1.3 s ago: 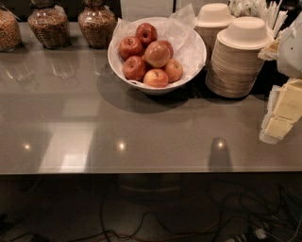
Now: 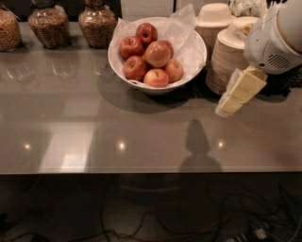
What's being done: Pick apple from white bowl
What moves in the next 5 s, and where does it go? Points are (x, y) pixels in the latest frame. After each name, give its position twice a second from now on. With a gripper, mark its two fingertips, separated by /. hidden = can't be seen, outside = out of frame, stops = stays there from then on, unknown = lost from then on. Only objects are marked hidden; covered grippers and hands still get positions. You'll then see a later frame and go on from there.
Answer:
robot gripper: (221, 114)/(232, 31) (199, 99)/(213, 22) (181, 87)/(196, 17) (170, 81)/(186, 16) (172, 81)/(189, 16) (164, 73)/(181, 22) (158, 72)/(175, 26) (153, 73)/(171, 28) (152, 72)/(168, 31) (150, 69)/(166, 34) (150, 68)/(166, 36)

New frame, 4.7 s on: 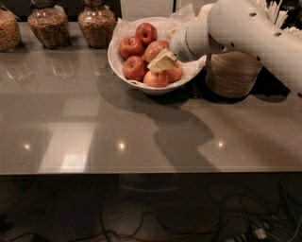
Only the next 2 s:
robot gripper: (150, 68)/(166, 35) (149, 68)/(165, 38) (149, 66)/(163, 40) stops

